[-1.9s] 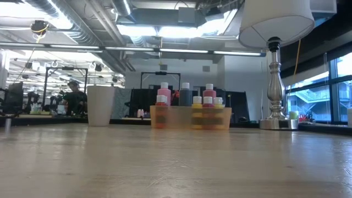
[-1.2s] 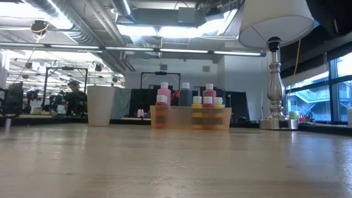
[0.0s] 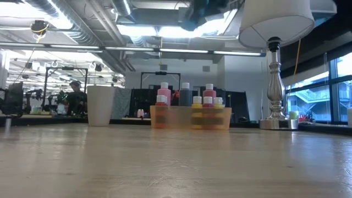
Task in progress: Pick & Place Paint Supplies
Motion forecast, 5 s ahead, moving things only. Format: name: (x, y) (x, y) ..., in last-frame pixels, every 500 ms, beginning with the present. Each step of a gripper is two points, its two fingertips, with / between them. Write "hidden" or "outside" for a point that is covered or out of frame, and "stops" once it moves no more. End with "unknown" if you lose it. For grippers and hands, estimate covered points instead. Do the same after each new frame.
small blue paint bottle: (193, 19) (196, 38) (199, 58) (193, 74) (185, 88) (184, 98) (183, 101) (184, 102) (185, 110) stops
robot's right gripper: (196, 10)/(199, 17) (201, 43)/(203, 46) (205, 64)/(206, 66) (189, 70)/(188, 71) (188, 89)/(187, 89) (185, 101)/(184, 100) (184, 104)/(184, 103) (186, 104)/(185, 103) (189, 113)/(188, 112) stops

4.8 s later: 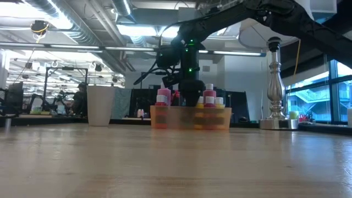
robot's right gripper: (189, 115)/(188, 114) (189, 115)/(188, 114) (188, 115)/(188, 114) (190, 115)/(189, 113) (190, 110)/(189, 109) (187, 98)/(187, 97) (191, 63)/(192, 64) outside outside outside outside

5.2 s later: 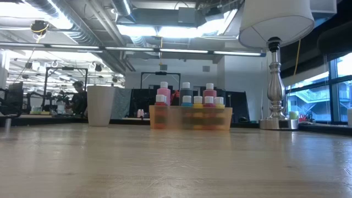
robot's right gripper: outside outside outside outside outside outside outside outside outside (336, 30)/(336, 30) outside

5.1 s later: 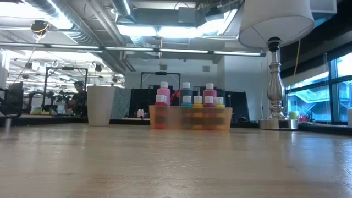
thin black paintbrush: hidden hidden hidden hidden hidden hidden hidden hidden hidden (83, 22) (90, 34)
robot's left gripper: outside outside outside outside outside outside outside outside outside (86, 11)/(86, 11) (134, 2)/(134, 2)

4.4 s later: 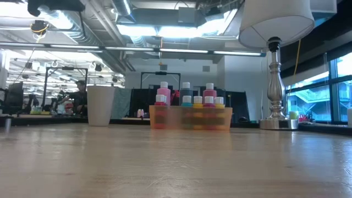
thin black paintbrush: (81, 19) (88, 32) (96, 44) (101, 57) (97, 70) (98, 79) (101, 86) hidden hidden hidden hidden
robot's left gripper: (84, 9)/(85, 9) (124, 12)/(124, 12) (120, 30)/(121, 30) (103, 46)/(103, 46) (102, 59)/(103, 59) (106, 66)/(107, 66) (106, 74)/(109, 74) (108, 68)/(115, 66) (118, 25)/(121, 18) outside outside

